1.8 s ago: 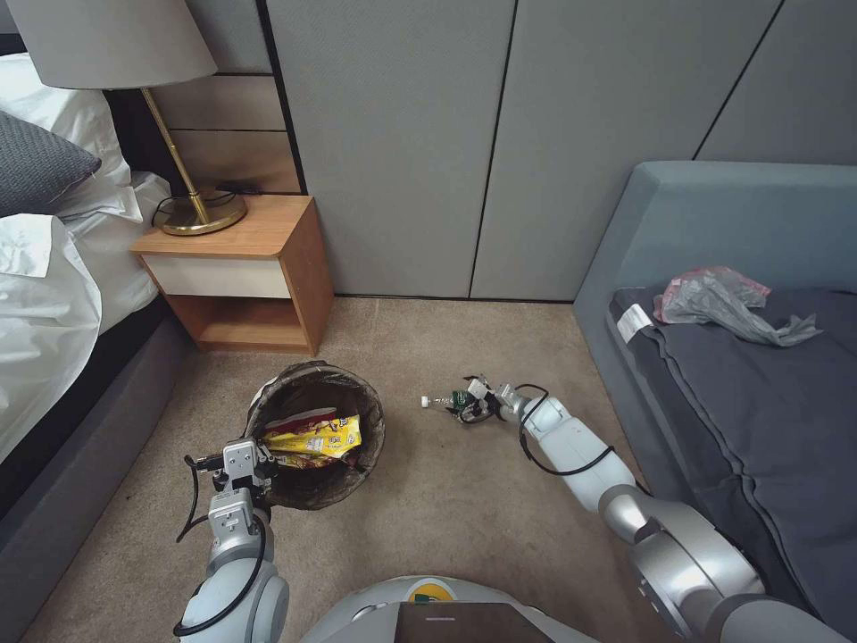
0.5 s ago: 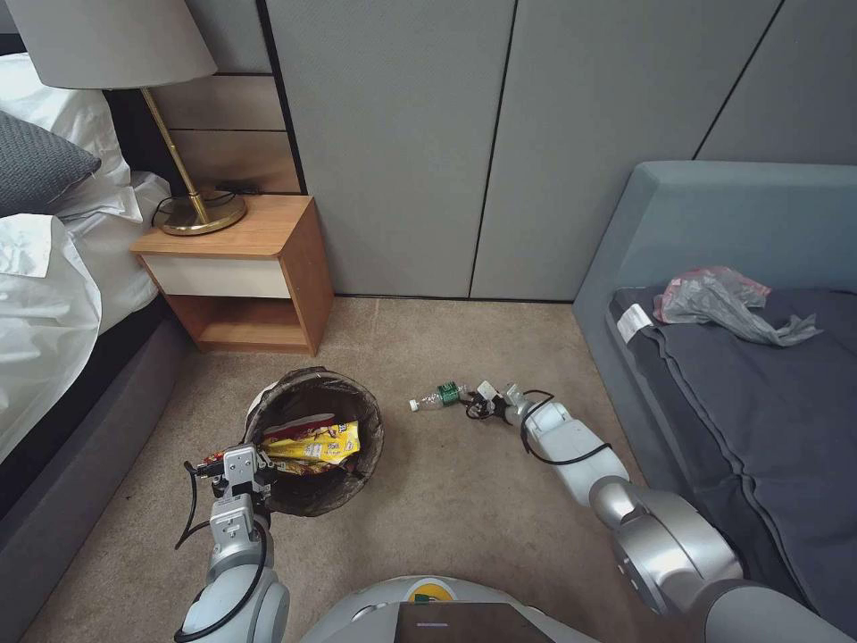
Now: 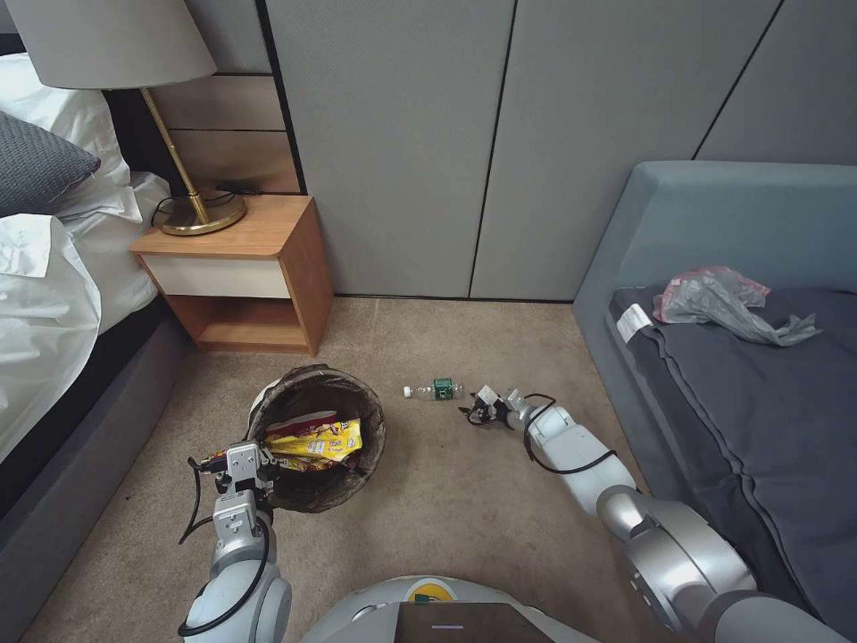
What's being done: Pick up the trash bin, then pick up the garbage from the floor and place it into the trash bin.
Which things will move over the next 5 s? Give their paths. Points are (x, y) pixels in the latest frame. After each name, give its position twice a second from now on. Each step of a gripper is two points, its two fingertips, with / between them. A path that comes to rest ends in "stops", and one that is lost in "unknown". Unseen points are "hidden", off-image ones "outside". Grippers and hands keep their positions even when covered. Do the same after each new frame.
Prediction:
robot's right gripper: (467, 387)/(456, 400) (472, 381)/(452, 407) (460, 358)/(447, 391) (458, 358)/(445, 391) (456, 350)/(443, 382) (448, 352)/(436, 385) (448, 355)/(435, 388) (444, 355)/(431, 387) (438, 364)/(427, 398) (449, 369)/(438, 401) (447, 354)/(434, 385)

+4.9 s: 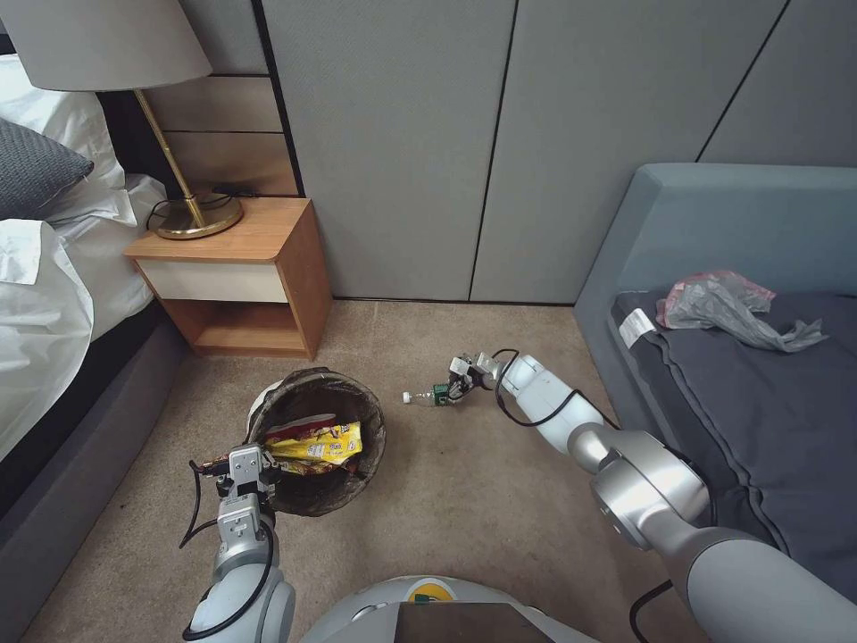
plastic bottle with green label: (434, 395) (434, 395) (434, 395) (434, 395) (433, 396) (432, 398) (430, 401) (416, 372) (384, 308) (358, 349) (333, 398)
robot's left gripper: (255, 431)/(255, 431) (253, 433)/(253, 433) (254, 433)/(254, 433) (255, 436)/(255, 436) (255, 437)/(256, 437) (253, 439)/(254, 439) (256, 438)/(256, 438) (257, 440)/(258, 439) (267, 438)/(268, 438) (276, 437)/(277, 437) (275, 434)/(275, 434)
robot's right gripper: (449, 357)/(437, 388) (440, 357)/(428, 388) (447, 363)/(434, 394) (444, 359)/(427, 387) (433, 367)/(420, 398) (432, 386)/(421, 414) (432, 395)/(426, 408) (419, 380)/(414, 388) (382, 303)/(372, 310) (313, 354)/(300, 366) (316, 398)/(304, 411)

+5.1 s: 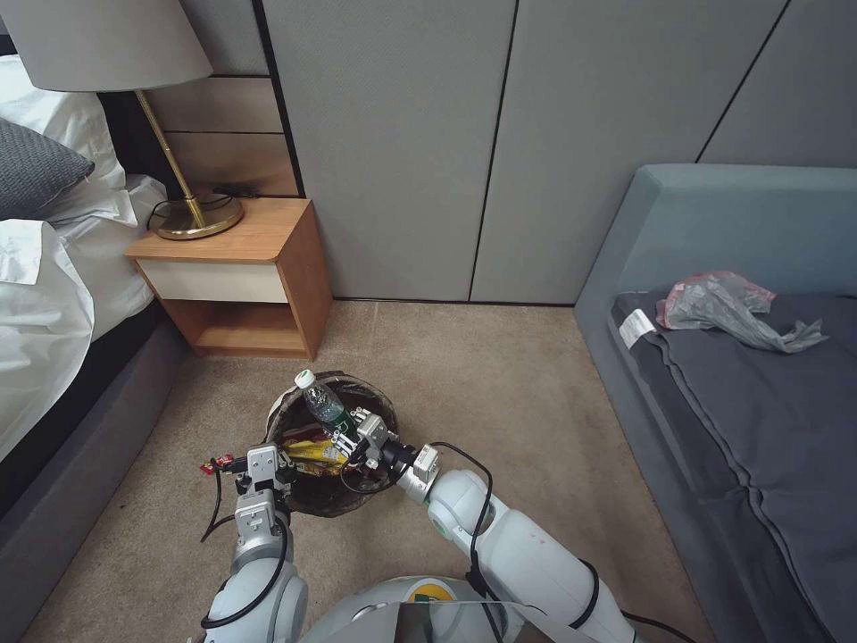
plastic bottle with green label: (328, 407) (327, 429) (323, 454) (322, 466) stops
small red candy wrapper: (217, 463) (217, 463) (217, 463) (217, 463) (217, 463) (224, 459) (244, 450) (304, 428) (365, 407) (422, 390) (449, 391)
robot's right gripper: (320, 403)/(308, 416) (326, 418)/(305, 445) (341, 407)/(304, 459) (382, 335)/(335, 380) (523, 334)/(467, 349) (534, 364)/(479, 374) (533, 365)/(478, 375) (532, 369)/(478, 379) (528, 364)/(474, 375) stops

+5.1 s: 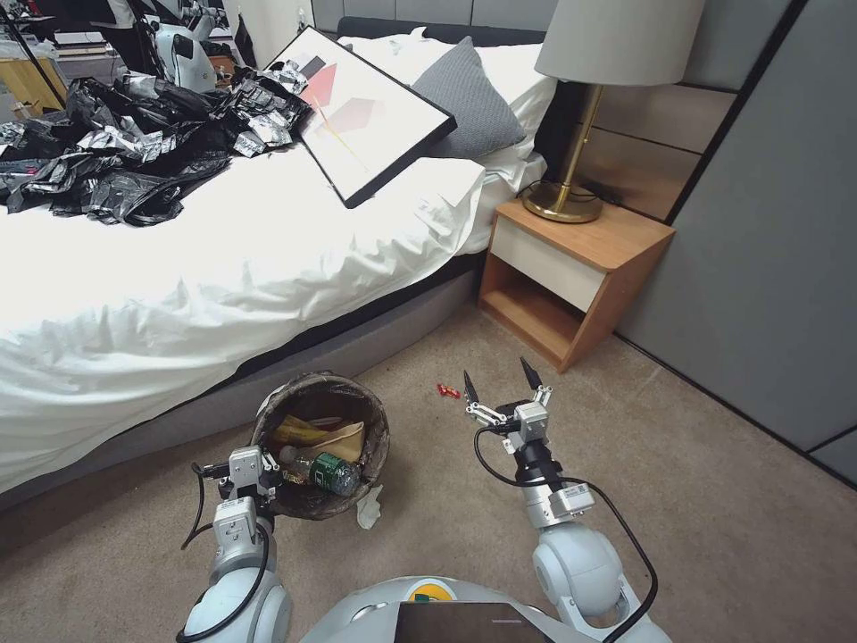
trash bin with black liner: (320, 446) (319, 444) (318, 445) (317, 453) (318, 464) (321, 470) stops
plastic bottle with green label: (320, 469) (319, 467) (318, 468) (316, 477) (314, 490) (319, 496) stops
small red candy wrapper: (449, 391) (449, 391) (449, 398) (452, 426) (455, 438) stops
robot's left gripper: (259, 434)/(259, 434) (257, 433)/(257, 433) (257, 432)/(257, 432) (256, 433)/(257, 433) (258, 436)/(258, 436) (263, 447)/(264, 447) stops
robot's right gripper: (521, 359)/(467, 372) (520, 356)/(466, 368) (517, 359)/(464, 371) (516, 358)/(463, 371) (513, 355)/(460, 371) (488, 370)/(448, 396) (494, 398)/(470, 433) (483, 414)/(468, 451) (465, 416)/(450, 451) (469, 409)/(452, 441) (461, 408)/(444, 439)

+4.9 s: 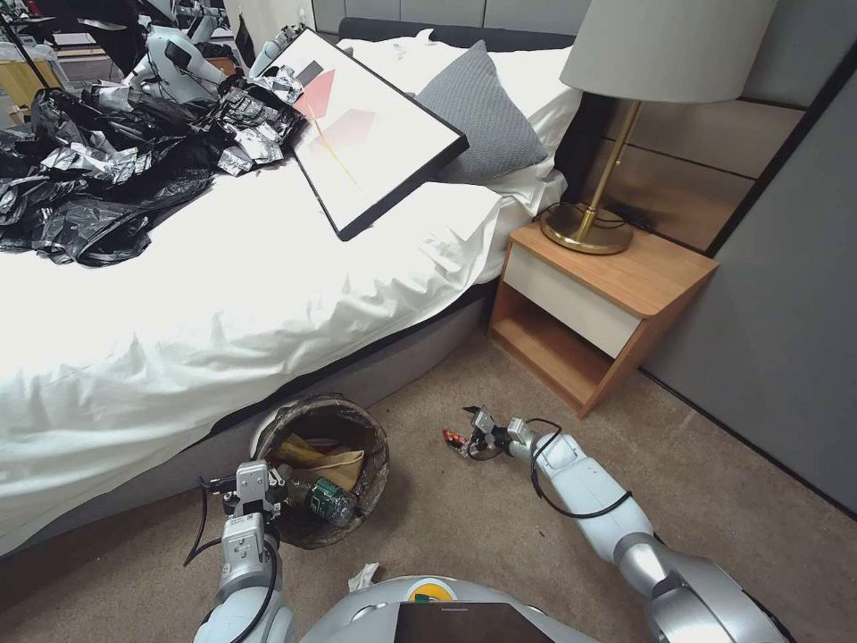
trash bin with black liner: (321, 472) (321, 471) (321, 470) (321, 470) (321, 470) (321, 471) (326, 473) (332, 476) (338, 478) (343, 479) (349, 480)
plastic bottle with green label: (319, 497) (319, 496) (319, 496) (319, 496) (319, 496) (319, 497) (323, 498) (329, 499) (335, 501) (343, 503) (351, 506)
small red candy wrapper: (455, 438) (455, 438) (455, 437) (454, 436) (454, 434) (441, 403) (411, 409) (377, 426) (343, 443) (351, 459) (370, 476)
robot's left gripper: (264, 448)/(265, 448) (263, 447)/(263, 447) (263, 446)/(263, 446) (262, 447)/(263, 447) (263, 446)/(263, 446) (264, 449)/(265, 449) (274, 455)/(275, 455) (280, 456)/(280, 456) (279, 456)/(279, 456) (281, 457)/(281, 457) (291, 463)/(292, 463)
robot's right gripper: (462, 407)/(445, 439) (463, 419)/(446, 451) (459, 432)/(447, 454) (456, 433)/(453, 439) (455, 436)/(454, 436) (445, 407)/(445, 407) (404, 358)/(404, 358) (343, 447)/(342, 447) (336, 455)/(336, 455) (349, 438)/(330, 475) (363, 420)/(331, 480)

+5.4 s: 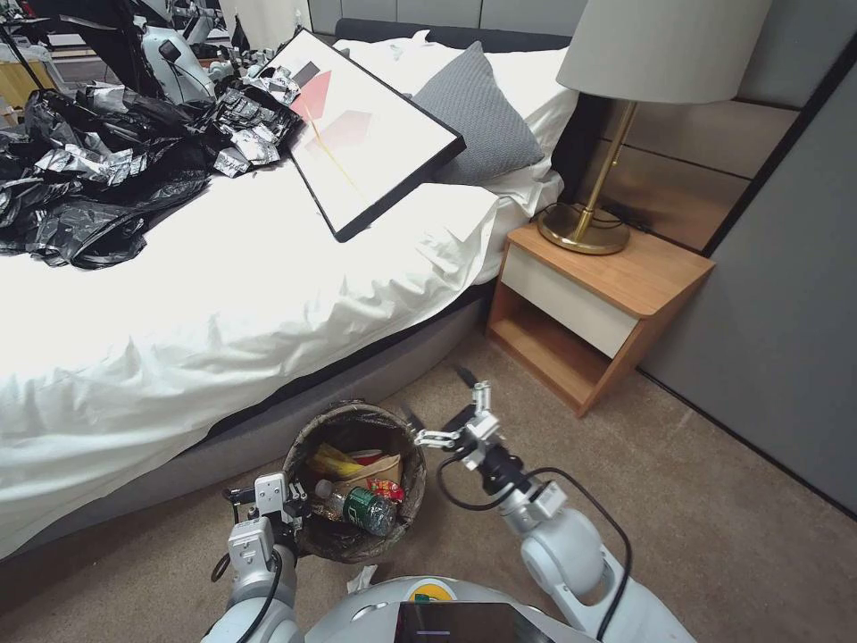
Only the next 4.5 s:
trash bin with black liner: (354, 481) (352, 478) (351, 475) (351, 474) (352, 474) (351, 471) (350, 469) stops
plastic bottle with green label: (358, 508) (357, 503) (355, 501) (356, 499) (358, 498) (356, 496) (355, 495) stops
small red candy wrapper: (386, 489) (384, 486) (383, 483) (384, 482) (386, 482) (385, 479) (383, 477) stops
robot's right gripper: (424, 369)/(379, 411) (508, 379)/(457, 402) (503, 378)/(453, 401) (504, 371)/(454, 393) (506, 369)/(455, 391) (505, 366)/(454, 388) (502, 366)/(452, 389) (498, 366)/(448, 389) (509, 398)/(462, 411) (529, 466)/(486, 482)

